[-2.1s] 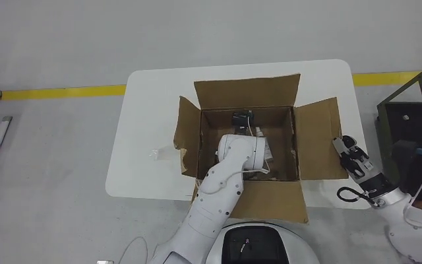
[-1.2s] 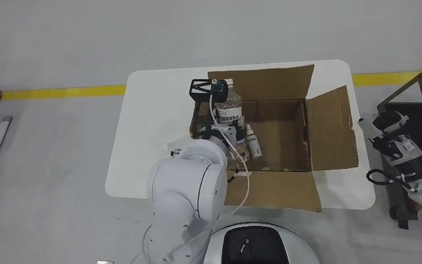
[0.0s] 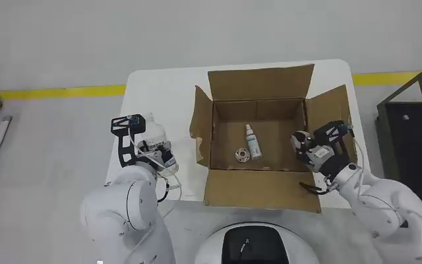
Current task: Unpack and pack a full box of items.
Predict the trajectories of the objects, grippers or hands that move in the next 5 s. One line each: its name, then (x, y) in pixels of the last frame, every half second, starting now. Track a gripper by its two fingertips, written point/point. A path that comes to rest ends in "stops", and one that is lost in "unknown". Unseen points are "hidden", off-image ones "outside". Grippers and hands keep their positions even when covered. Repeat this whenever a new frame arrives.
large clear plastic bottle: (158, 144) (158, 144) (158, 144) (158, 144) (158, 144) (158, 144) (158, 144) (158, 144) (158, 144) (163, 156) (165, 162)
small spray bottle: (253, 142) (253, 142) (253, 142) (253, 142) (253, 142) (253, 142) (253, 142) (253, 142) (253, 142) (260, 119) (267, 118)
robot's left gripper: (149, 147)/(170, 143) (149, 147)/(170, 143) (149, 147)/(170, 143) (149, 147)/(170, 143) (149, 147)/(170, 143) (149, 147)/(170, 143) (149, 147)/(170, 143) (149, 147)/(170, 143) (149, 147)/(170, 143) (152, 156)/(173, 155) (153, 168)/(171, 170)
robot's right gripper: (291, 137)/(291, 136) (283, 134)/(284, 134) (271, 131)/(271, 131) (271, 128)/(271, 127) (262, 133)/(262, 133) (262, 133)/(263, 133) (246, 141)/(262, 135) (247, 145)/(263, 139) (250, 142)/(258, 138) (256, 124)/(266, 119) (272, 114)/(281, 111)

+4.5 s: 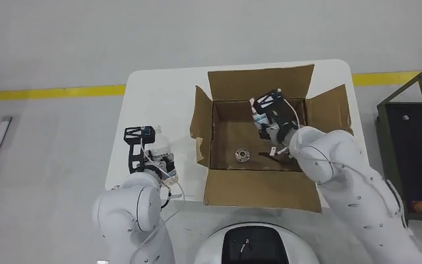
large clear plastic bottle: (163, 156) (165, 162) (166, 168) (168, 174) (172, 172) stops
small spray bottle: (260, 119) (267, 118) (274, 118) (281, 117) (328, 93) hidden hidden hidden (338, 160) stops
robot's left gripper: (152, 156)/(173, 155) (153, 168)/(171, 170) (158, 172)/(175, 174) (153, 169)/(179, 172) (146, 168)/(184, 172) stops
robot's right gripper: (256, 124)/(266, 119) (272, 114)/(281, 111) (275, 118)/(283, 114) (275, 121)/(283, 118) (306, 96)/(313, 93) (377, 98)/(385, 99) (343, 144)/(354, 144) (333, 158)/(344, 157) (328, 163)/(345, 162) (345, 138)/(393, 140) (323, 102)/(354, 95)

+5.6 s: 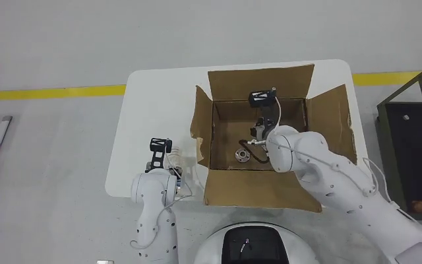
robot's right gripper: (258, 126)/(258, 126) (257, 129)/(257, 128) (241, 143)/(242, 143) (233, 145)/(251, 144) (228, 148)/(252, 145) (223, 151)/(257, 146) (230, 153)/(249, 149) (230, 154)/(248, 150) (230, 154)/(247, 150) (231, 151)/(243, 149) (236, 147)/(237, 147)

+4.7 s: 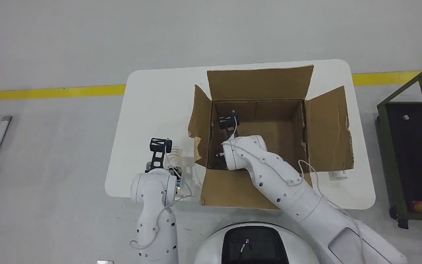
round metal flange: hidden hidden hidden hidden hidden hidden hidden hidden hidden (242, 140) (269, 124)
robot's right gripper: (237, 148)/(238, 148) (229, 153)/(241, 150) (219, 157)/(256, 146) (219, 159)/(255, 147) (220, 163)/(254, 148) (223, 161)/(251, 149) (229, 160)/(246, 153) (236, 156)/(241, 153) (233, 146)/(239, 144) (240, 141)/(247, 140) (258, 121)/(266, 120)

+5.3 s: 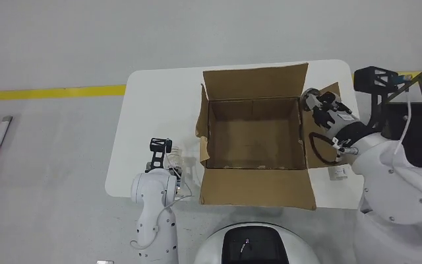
round metal flange: (311, 100) (319, 100) (342, 115) (368, 135) (368, 148) (359, 157) (354, 163) stops
robot's right gripper: (308, 99)/(316, 100) (319, 99)/(326, 101) (399, 83)/(405, 87) (395, 134)/(403, 138) (366, 146)/(375, 147) (359, 156)/(368, 157) (352, 162)/(360, 163) (347, 162)/(364, 163) (362, 133)/(363, 133) (371, 120)/(371, 120) (372, 97)/(372, 97)

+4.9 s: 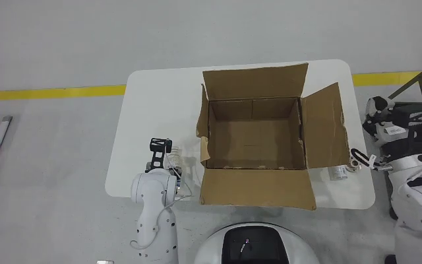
cardboard box: (260, 135) (260, 135) (260, 135) (260, 135) (260, 135) (260, 135) (259, 135) (258, 135) (257, 135) (250, 136) (244, 138)
large clear plastic bottle: (175, 170) (174, 170) (170, 170) (165, 171) (161, 171) (153, 155) (149, 138) (150, 124) (151, 110) (181, 94) (216, 104)
robot's left gripper: (146, 168)/(184, 172) (143, 168)/(181, 171) (143, 169)/(180, 172) (145, 169)/(177, 172) (153, 169)/(171, 169) (146, 161)/(166, 160) (137, 129)/(162, 127) (140, 108)/(168, 107) (140, 108)/(169, 107) (161, 92)/(192, 94) (216, 108)/(244, 112)
robot's right gripper: (371, 99)/(371, 99) (377, 95)/(377, 95) (372, 97)/(372, 97) (373, 99)/(373, 99) (354, 105)/(388, 103) (337, 113)/(380, 114) (323, 111)/(352, 118) (311, 117)/(342, 121) (324, 119)/(326, 120) (319, 121)/(320, 121) (310, 124)/(310, 125)

